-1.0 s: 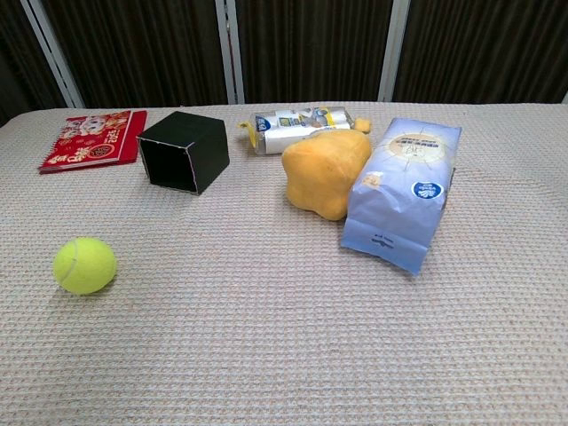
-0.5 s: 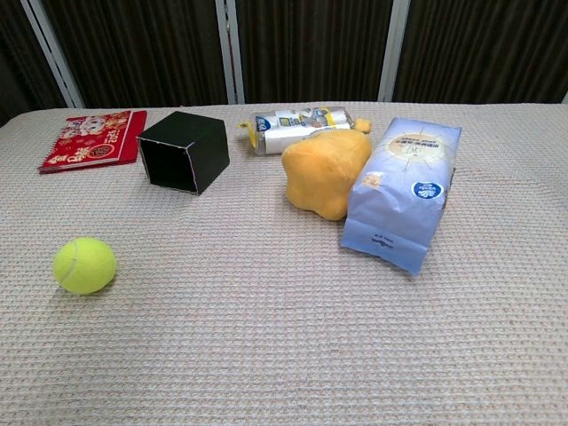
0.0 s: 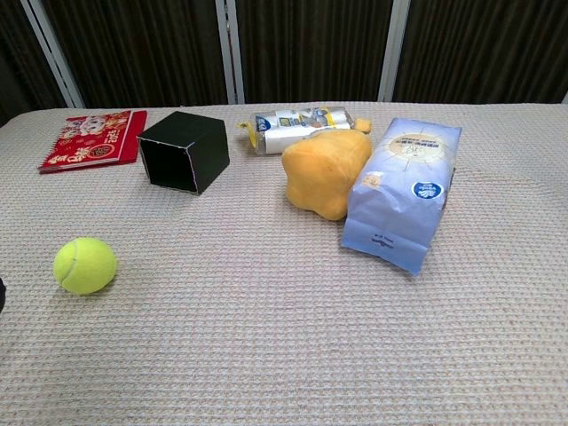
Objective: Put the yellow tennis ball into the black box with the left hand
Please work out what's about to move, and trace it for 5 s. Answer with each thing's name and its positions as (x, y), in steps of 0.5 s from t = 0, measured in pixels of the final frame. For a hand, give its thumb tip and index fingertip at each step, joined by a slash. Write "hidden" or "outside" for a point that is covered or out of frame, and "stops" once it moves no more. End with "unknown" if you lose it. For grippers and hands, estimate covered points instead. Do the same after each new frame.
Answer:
yellow tennis ball: (84, 265) (84, 265) (95, 256) (113, 236) (130, 217) (131, 203) (129, 195) (133, 190) (145, 184) (167, 174) (180, 164)
five-fingered robot hand: outside (35, 342)/(40, 347) (53, 311)/(74, 308) (73, 283)/(104, 266) (95, 256)/(129, 232) (104, 243)/(136, 217) (107, 236)/(138, 211) (109, 227)/(140, 204) (123, 221)/(153, 201) (142, 207)/(170, 185) (144, 203)/(172, 177)

